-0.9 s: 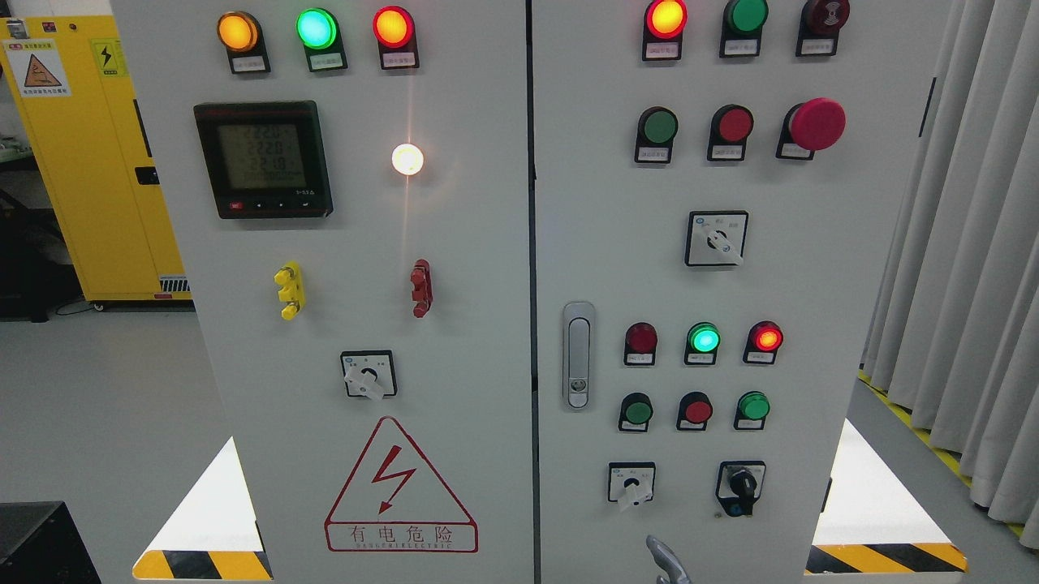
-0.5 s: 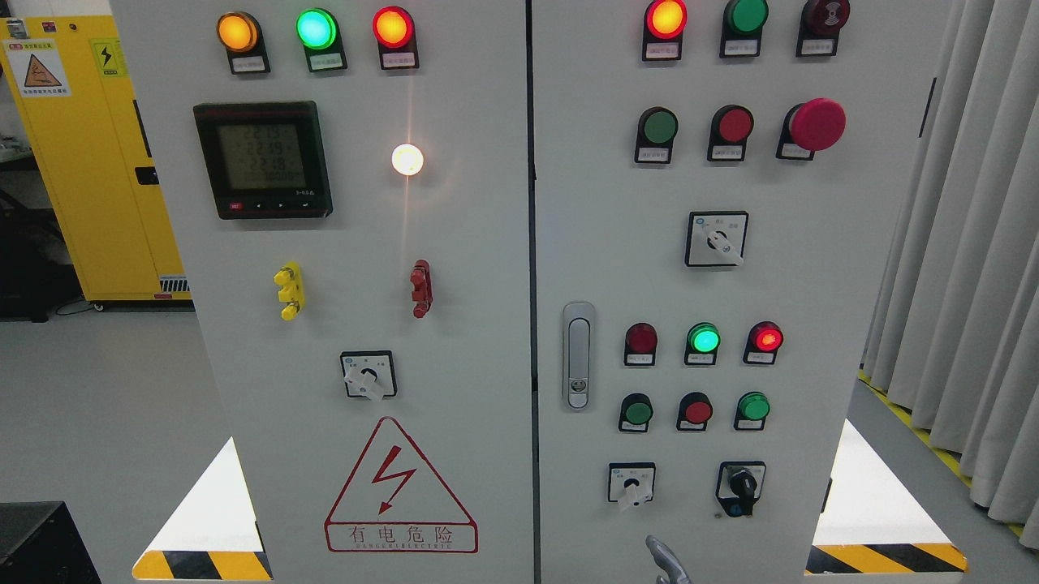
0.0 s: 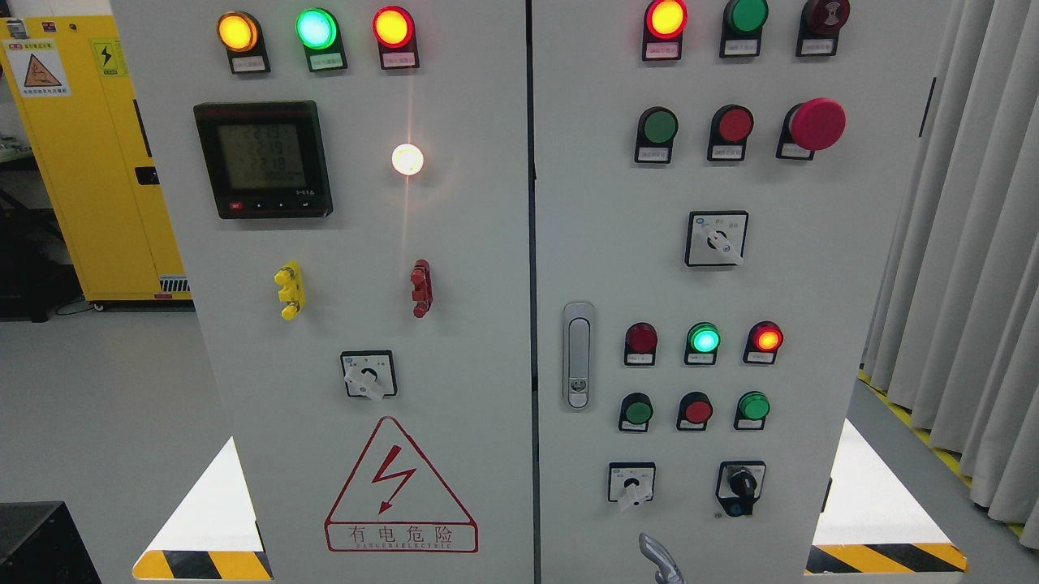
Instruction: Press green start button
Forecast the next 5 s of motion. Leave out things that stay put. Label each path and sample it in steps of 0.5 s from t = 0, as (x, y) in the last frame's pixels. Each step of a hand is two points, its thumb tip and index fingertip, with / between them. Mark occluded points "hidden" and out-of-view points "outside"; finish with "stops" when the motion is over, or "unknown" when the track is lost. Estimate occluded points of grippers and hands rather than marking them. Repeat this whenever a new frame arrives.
grey robot hand: (627, 582)/(641, 537) (620, 582)/(640, 513) (617, 552)/(633, 464) (615, 524)/(630, 428) (618, 509)/(632, 416) (622, 505)/(637, 414) stops

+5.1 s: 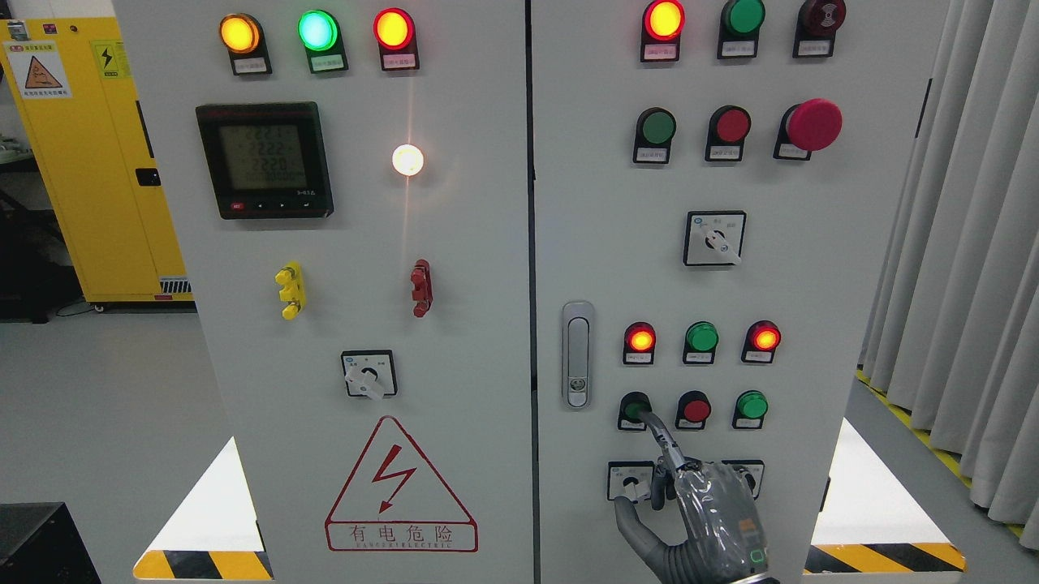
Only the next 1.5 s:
grey robot hand: (620, 500)/(640, 414) (622, 502)/(638, 413) (617, 523)/(643, 426) (614, 554)/(650, 448)

